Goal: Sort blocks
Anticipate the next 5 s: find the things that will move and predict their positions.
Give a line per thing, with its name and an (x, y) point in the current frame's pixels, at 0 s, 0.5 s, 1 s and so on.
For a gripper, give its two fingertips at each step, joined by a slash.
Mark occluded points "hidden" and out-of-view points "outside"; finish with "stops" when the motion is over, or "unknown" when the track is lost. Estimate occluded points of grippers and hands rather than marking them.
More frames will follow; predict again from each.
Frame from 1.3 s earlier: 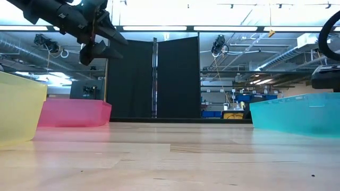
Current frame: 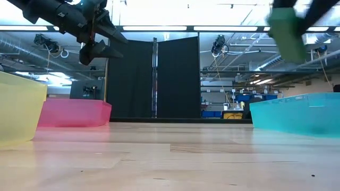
green block: (287, 35) (301, 59) hidden hidden hidden hidden hidden hidden hidden hidden hidden
robot's left gripper: (123, 57)/(128, 43) (122, 55)/(126, 40) (124, 49)/(126, 35) (110, 31)/(110, 30) (94, 47)/(94, 47) (92, 47)/(92, 47) (95, 55)/(95, 55) (100, 63)/(100, 63) stops
robot's right gripper: (304, 52)/(281, 49) (299, 59)/(291, 56) (300, 74)/(297, 74) (266, 23)/(265, 24) (290, 30)/(290, 30) (293, 37)/(293, 37) (285, 42)/(285, 42) (276, 47)/(274, 49) (274, 47)/(272, 49) (264, 33)/(264, 34) (264, 33)/(264, 34)

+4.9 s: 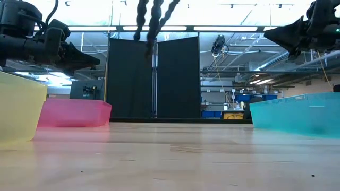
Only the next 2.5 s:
robot's right gripper: (264, 33)/(264, 34) (264, 38)/(263, 39) (268, 43)/(266, 44) stops

